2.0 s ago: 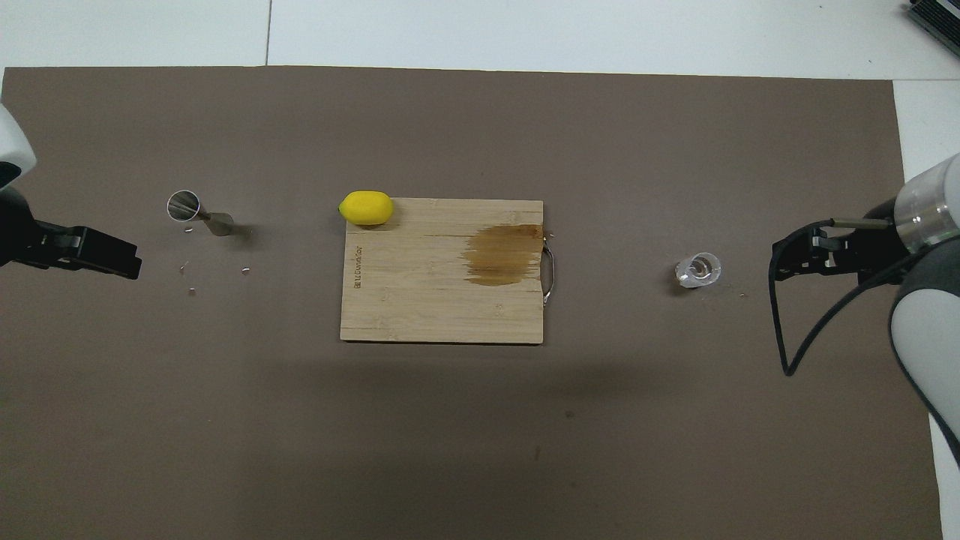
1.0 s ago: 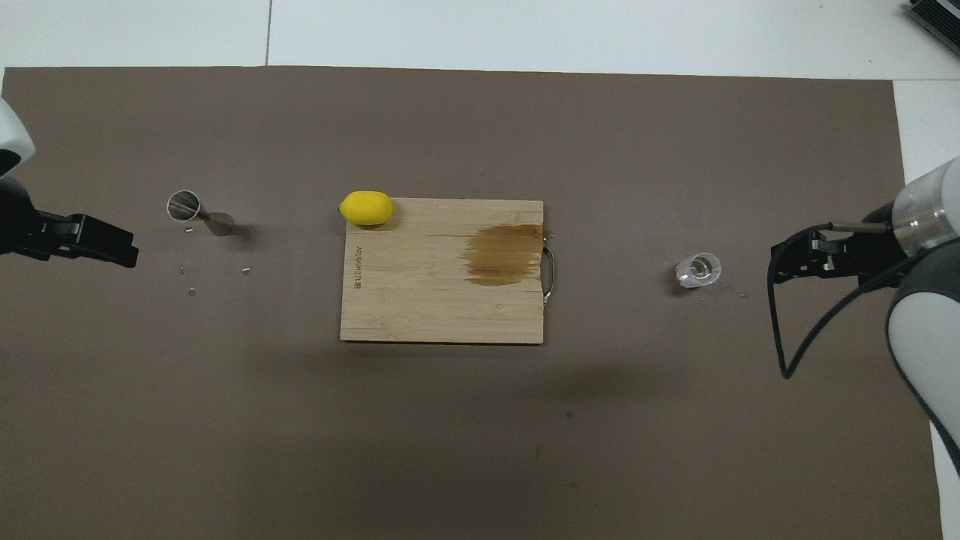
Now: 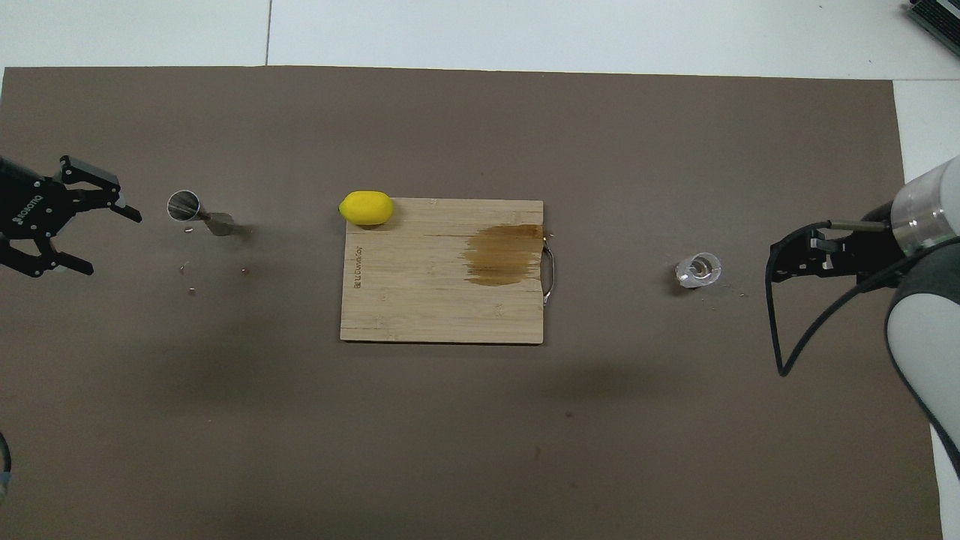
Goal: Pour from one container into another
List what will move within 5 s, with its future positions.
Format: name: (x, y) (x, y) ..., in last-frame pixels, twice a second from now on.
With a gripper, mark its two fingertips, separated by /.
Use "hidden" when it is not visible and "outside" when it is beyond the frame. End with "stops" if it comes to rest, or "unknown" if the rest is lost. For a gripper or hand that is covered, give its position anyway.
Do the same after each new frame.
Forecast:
metal jigger: (197, 212) (197, 212) (197, 212) (197, 212) (197, 212) (197, 212) (197, 211) (203, 207) (259, 185) (368, 177) (457, 200)
robot's left gripper: (135, 217)/(90, 266) (117, 192)/(111, 254) (128, 189)/(143, 245) (152, 186)/(170, 239) (160, 181)/(181, 231) (174, 179)/(195, 228) (183, 185)/(199, 221) (191, 184)/(202, 211) (252, 160)/(259, 191) (375, 150)/(383, 182) (479, 174)/(494, 203)
robot's right gripper: (858, 282)/(778, 273) (858, 280)/(781, 260) (854, 283)/(789, 242) (845, 283)/(803, 222) (821, 286)/(799, 222) (778, 284)/(768, 227) (755, 301)/(746, 247) (737, 306)/(729, 255) (722, 303)/(714, 252) (707, 302)/(700, 251) (707, 303)/(700, 253)

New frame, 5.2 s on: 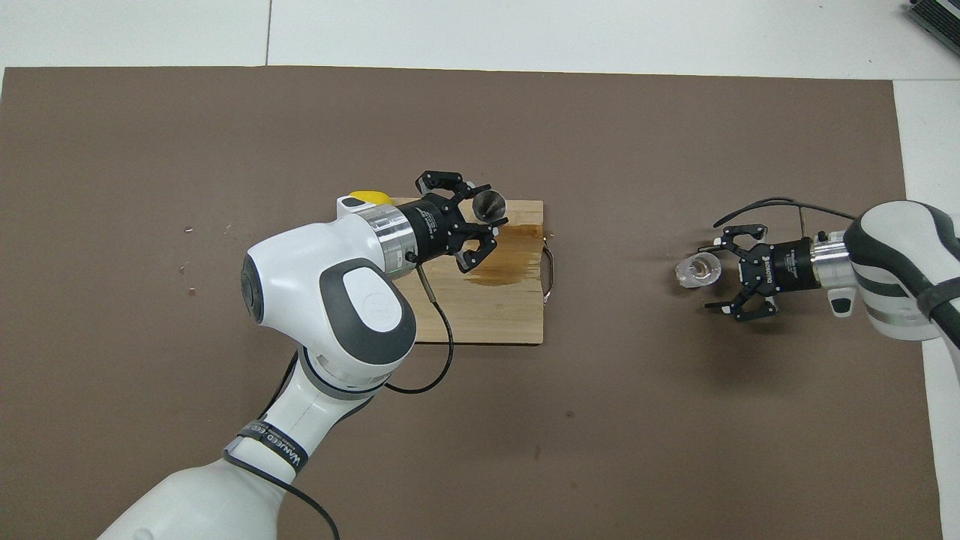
metal jigger: (489, 208) (493, 224) (501, 231) stops
small clear glass: (698, 272) (698, 272) (698, 274) (700, 267) (692, 250) (674, 227) (634, 208) (583, 196) (549, 202) (529, 214) (523, 218)
robot's left gripper: (488, 187)/(503, 215) (491, 203)/(507, 231) (502, 210)/(516, 238) (504, 216)/(517, 244) (502, 212)/(520, 252) (519, 204)/(537, 265) (448, 196)/(440, 262) (349, 153)/(319, 215) (225, 119)/(182, 174) (103, 159)/(36, 188) (105, 233)/(20, 235)
robot's right gripper: (706, 303)/(699, 253) (701, 303)/(694, 255) (692, 294)/(688, 262) (695, 283)/(692, 256) (688, 266)/(687, 238) (668, 245)/(668, 216) (628, 228)/(629, 197) (578, 214)/(580, 183) (550, 223)/(550, 192) (540, 231)/(538, 200) (537, 233)/(531, 203)

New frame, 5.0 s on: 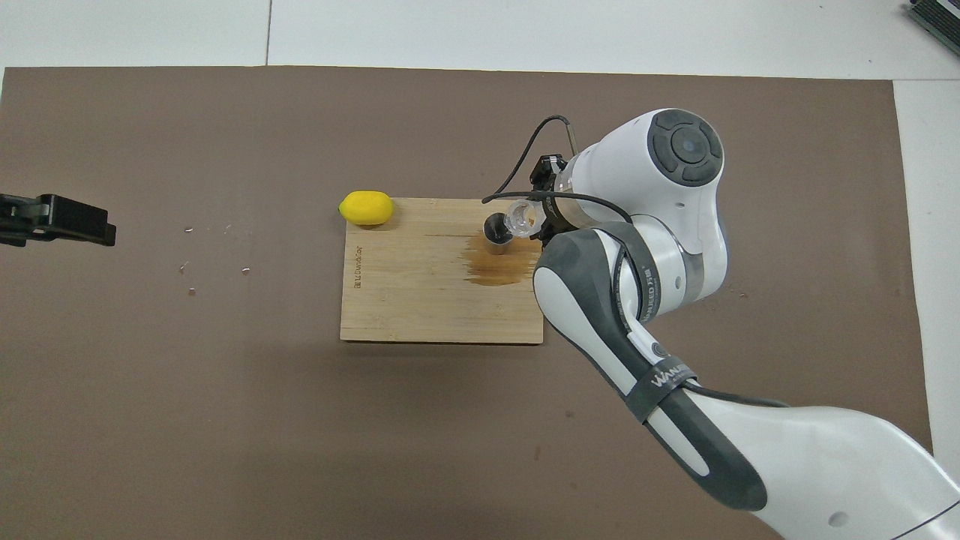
small clear glass: (523, 218) (523, 221) (523, 225) (523, 226) (519, 223) (520, 213) (539, 204) (590, 208) (648, 243) (683, 269) (711, 290)
robot's left gripper: (104, 230)/(20, 232) (106, 261)/(17, 258) (100, 259)/(12, 258) (110, 260)/(23, 258) stops
robot's right gripper: (537, 234)/(532, 203) (542, 231)/(535, 201) (543, 236)/(534, 206) (545, 234)/(536, 205) (541, 229)/(531, 199) (539, 225)/(531, 194) (550, 220)/(545, 189) (591, 225)/(586, 195) (647, 258)/(642, 230) (684, 291)/(677, 264) (707, 302)/(700, 276)

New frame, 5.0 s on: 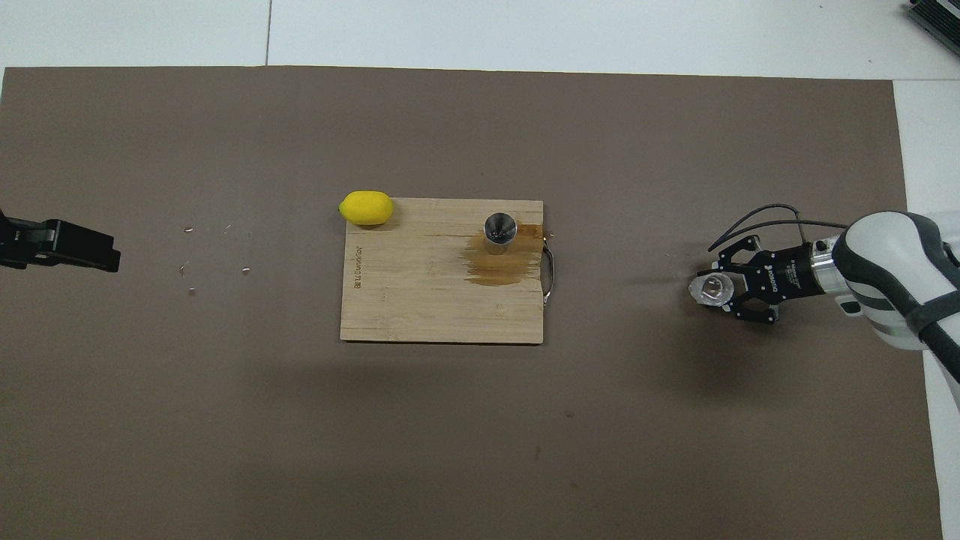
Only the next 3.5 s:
robot's right gripper: (707, 302)/(699, 276) (715, 305)/(708, 278) (737, 311)/(722, 262) (753, 305)/(712, 264) (723, 291)/(663, 273) (788, 259)/(714, 245) (848, 254)/(766, 234) (872, 252)/(788, 234)

